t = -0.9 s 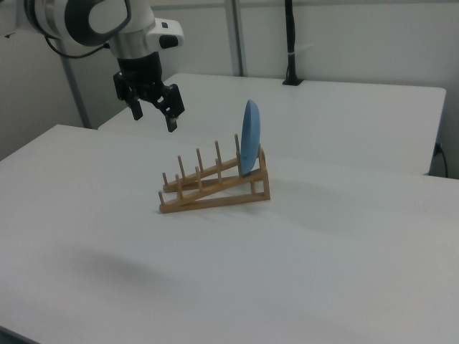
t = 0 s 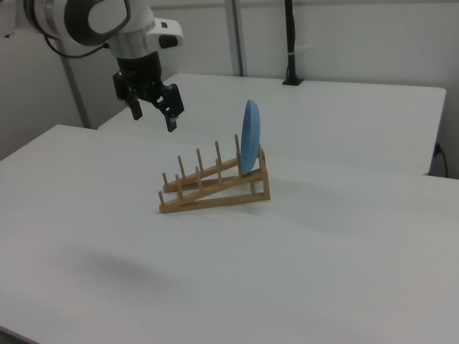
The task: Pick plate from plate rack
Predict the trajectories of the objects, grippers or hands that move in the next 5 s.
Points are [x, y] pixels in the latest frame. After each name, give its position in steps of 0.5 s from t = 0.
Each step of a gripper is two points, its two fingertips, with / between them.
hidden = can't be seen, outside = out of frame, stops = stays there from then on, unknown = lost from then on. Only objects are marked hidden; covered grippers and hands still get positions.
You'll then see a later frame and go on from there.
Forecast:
blue plate: [250, 138] [250, 138] [250, 138] [250, 138] [250, 138] [250, 138] [250, 138] [250, 138] [248, 137] [236, 134] [225, 131]
wooden plate rack: [217, 181] [217, 181] [217, 181] [217, 181] [217, 181] [217, 181] [217, 181] [217, 181] [217, 180] [216, 176] [215, 172]
gripper: [172, 129]/[141, 119] [172, 129]/[141, 119] [172, 129]/[141, 119] [181, 129]/[146, 122] [203, 128]/[167, 122] [251, 118]/[218, 115] [272, 121]/[241, 117] [267, 128]/[244, 124] [261, 125]/[252, 124] [258, 119]/[256, 119] [242, 116]/[240, 116]

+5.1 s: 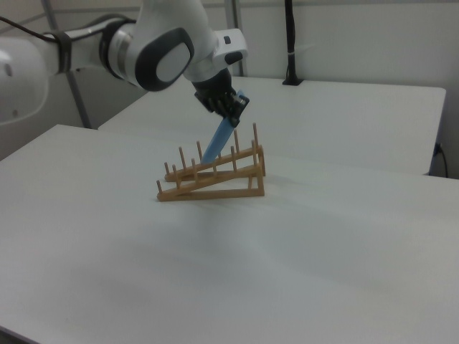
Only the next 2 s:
blue plate: [223, 130] [207, 177] [190, 223] [177, 261] [178, 267]
gripper: [236, 124]/[234, 123] [209, 180]/[206, 179] [209, 237]/[206, 236] [217, 260]/[206, 256] [233, 238]/[196, 226]

